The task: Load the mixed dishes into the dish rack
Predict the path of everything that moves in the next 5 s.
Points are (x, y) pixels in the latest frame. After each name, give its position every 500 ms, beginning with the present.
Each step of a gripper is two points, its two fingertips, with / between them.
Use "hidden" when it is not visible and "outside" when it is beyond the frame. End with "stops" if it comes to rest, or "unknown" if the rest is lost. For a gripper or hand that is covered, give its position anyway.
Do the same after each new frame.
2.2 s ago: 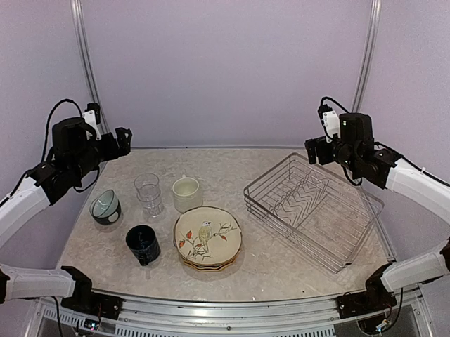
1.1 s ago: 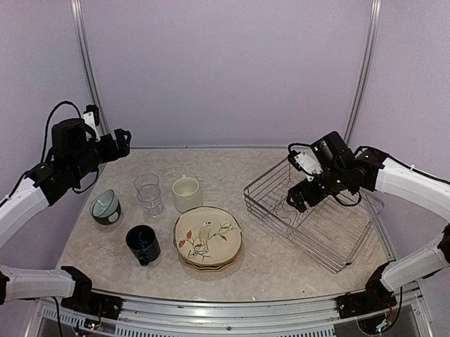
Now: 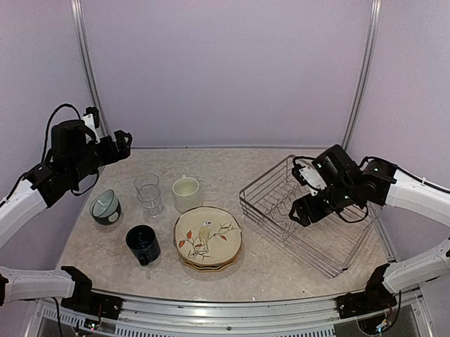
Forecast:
wire dish rack: (307, 214) (307, 213) (307, 205) (305, 188) stops
robot's left gripper: (104, 145)/(131, 137) (106, 148)/(132, 139) (115, 150)/(141, 143) (126, 154)/(153, 150) (147, 177)/(173, 179) (171, 213)/(186, 215) (179, 220)/(189, 221) (179, 222)/(189, 223) (174, 217)/(186, 219) (178, 221)/(189, 222) (182, 225)/(192, 226)
robot's right gripper: (290, 217)/(308, 207) (285, 243)/(295, 236) (275, 211)/(275, 211) (255, 181)/(258, 180) (250, 175)/(269, 169) (230, 219)/(243, 213) (232, 231)/(244, 227) (234, 232)/(245, 228) (234, 231)/(244, 228) (234, 231)/(245, 229) (237, 233)/(248, 231)

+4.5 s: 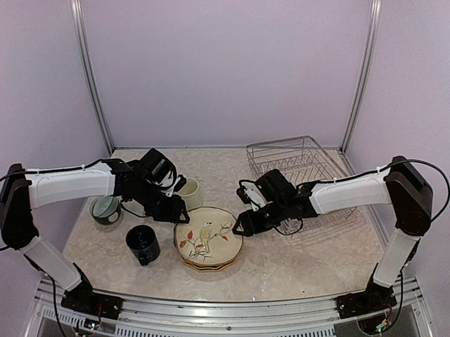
cream plate with bird painting: (209, 236) (212, 237) (214, 237) (214, 237) (218, 238) (225, 236) (234, 216) (266, 167) (325, 136) (330, 142) (323, 148)
robot's left gripper: (178, 221)/(189, 222) (182, 225)/(192, 226) (184, 228)/(194, 229) (186, 228)/(196, 229) (191, 229)/(202, 230) (192, 230)/(203, 232) (186, 219)/(207, 223) (178, 194)/(204, 197) (177, 191)/(204, 195) (179, 194)/(206, 198) (179, 195)/(206, 200)
robot's right gripper: (234, 231)/(245, 229) (237, 233)/(248, 231) (238, 238)/(244, 238) (239, 235)/(243, 236) (241, 237)/(246, 238) (245, 232)/(246, 232) (255, 212)/(256, 212) (294, 139)/(295, 139) (341, 129)/(342, 129) (345, 134)/(346, 134) (337, 139)/(337, 138)

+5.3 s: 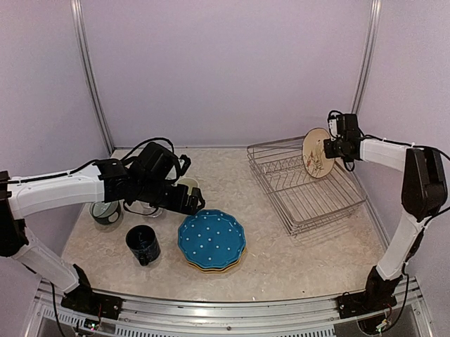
blue polka-dot plate: (211, 239) (211, 239) (211, 239) (211, 239) (211, 239) (211, 239) (216, 235) (217, 230) (217, 225) (221, 220) (250, 196)
robot's left gripper: (177, 200)/(204, 205) (174, 204)/(201, 209) (174, 219)/(196, 221) (179, 230)/(190, 231) (184, 228)/(188, 228) (185, 228)/(186, 228) (189, 229)/(190, 229) (189, 223)/(190, 223) (189, 220)/(190, 220) (188, 218)/(190, 218) (179, 198)/(193, 199)
robot's right gripper: (333, 147)/(333, 147) (330, 154)/(338, 154) (315, 145)/(334, 142) (265, 190)/(281, 183) (256, 206)/(270, 200) (246, 217)/(262, 212) (238, 222)/(254, 219) (237, 223)/(251, 222) (235, 223)/(240, 224) (237, 216)/(240, 217) (271, 170)/(274, 170)

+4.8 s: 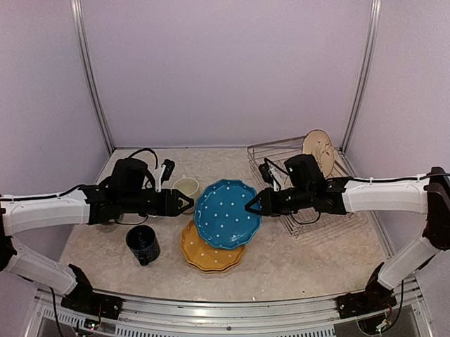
blue polka-dot plate: (227, 214) (272, 178) (318, 142) (319, 145) (315, 153) (314, 156) stops
robot's left gripper: (182, 203)/(193, 203) (179, 196)/(196, 198) (179, 198)/(198, 200) (180, 199)/(199, 200) (179, 200)/(199, 202) (174, 205)/(195, 208) (169, 219)/(190, 222) (179, 230)/(193, 233) (188, 230)/(194, 232) (190, 228)/(191, 228) (185, 226)/(186, 226)
robot's right gripper: (247, 206)/(250, 207) (299, 131)/(304, 131) (333, 125)/(338, 125) (327, 137)/(332, 135) (323, 143)/(328, 141) (318, 151)/(323, 149) (316, 145)/(331, 141) (318, 133)/(337, 129) (313, 147)/(331, 144) (306, 152)/(325, 148) (277, 171)/(296, 165)

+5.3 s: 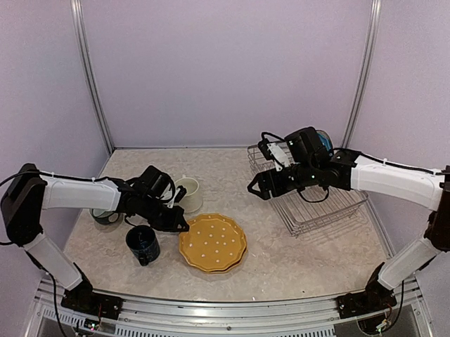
yellow polka-dot plate: (212, 242) (210, 232) (208, 229) (207, 227) (220, 214) (263, 180) (305, 145) (312, 143) (310, 151) (308, 158) (307, 159)
robot's left gripper: (186, 229)/(187, 229) (183, 219)/(184, 219) (180, 217)/(181, 217) (178, 216)/(180, 216) (175, 207)/(185, 206) (167, 198)/(188, 196) (172, 200)/(194, 199) (172, 200)/(195, 199) (172, 201)/(195, 200) (171, 210)/(195, 210) (177, 225)/(198, 227)
robot's right gripper: (249, 189)/(267, 182) (230, 216)/(246, 213) (224, 223)/(234, 224) (227, 224)/(228, 224) (230, 210)/(233, 210) (284, 129)/(288, 129) (322, 126)/(326, 125) (321, 135)/(325, 134) (315, 150)/(319, 149) (310, 154)/(320, 151) (310, 136)/(333, 131)

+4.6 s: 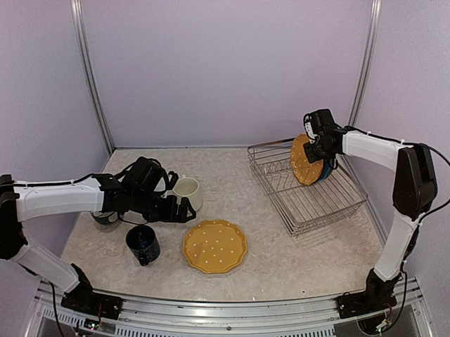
yellow polka-dot plate: (214, 246) (214, 246) (215, 246) (219, 246) (219, 244) (211, 228) (209, 217) (208, 213) (207, 210) (252, 167) (292, 132)
robot's left gripper: (170, 216)/(195, 216) (180, 228)/(199, 230) (187, 237)/(198, 240) (195, 236)/(196, 236) (194, 232)/(195, 232) (184, 219)/(184, 219) (176, 208)/(177, 208) (176, 206)/(176, 206) (176, 206)/(178, 206) (175, 198)/(191, 196) (170, 193)/(193, 190)
robot's right gripper: (310, 154)/(322, 150) (312, 131)/(335, 126) (314, 140)/(336, 136) (312, 146)/(333, 142) (292, 152)/(315, 147) (245, 199)/(267, 191) (231, 214)/(248, 215) (227, 212)/(232, 214) (231, 210)/(233, 211) (261, 178)/(264, 178) (316, 127)/(320, 127)

